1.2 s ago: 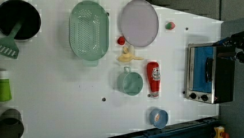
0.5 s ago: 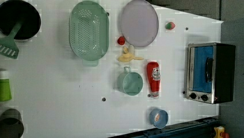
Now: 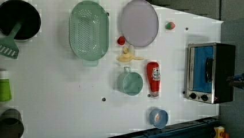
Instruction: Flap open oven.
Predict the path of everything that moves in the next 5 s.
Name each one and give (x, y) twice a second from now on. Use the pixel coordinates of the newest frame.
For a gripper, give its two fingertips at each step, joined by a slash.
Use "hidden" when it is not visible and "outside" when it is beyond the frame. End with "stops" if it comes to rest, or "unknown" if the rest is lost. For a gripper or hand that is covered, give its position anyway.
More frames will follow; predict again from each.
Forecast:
blue oven door with black handle: (203, 69) (203, 69) (203, 69) (203, 69) (203, 69) (203, 69) (203, 69) (202, 69) (195, 69) (186, 69) (182, 68)
black two-finger gripper: (226, 79)/(229, 84) (231, 75)/(232, 78) (233, 73)/(233, 74) (226, 71)/(226, 73) (217, 71)/(217, 73) (212, 70)/(212, 72) (208, 70)/(208, 72) (205, 69)/(205, 71) (193, 67)/(193, 69) (179, 68)/(179, 69) (174, 68)/(174, 70)

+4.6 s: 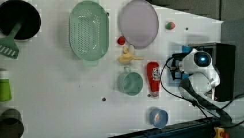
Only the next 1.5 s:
black two-finger gripper: (175, 68)/(175, 70) (173, 68)/(173, 70) (172, 65)/(172, 67) (175, 58)/(176, 60)

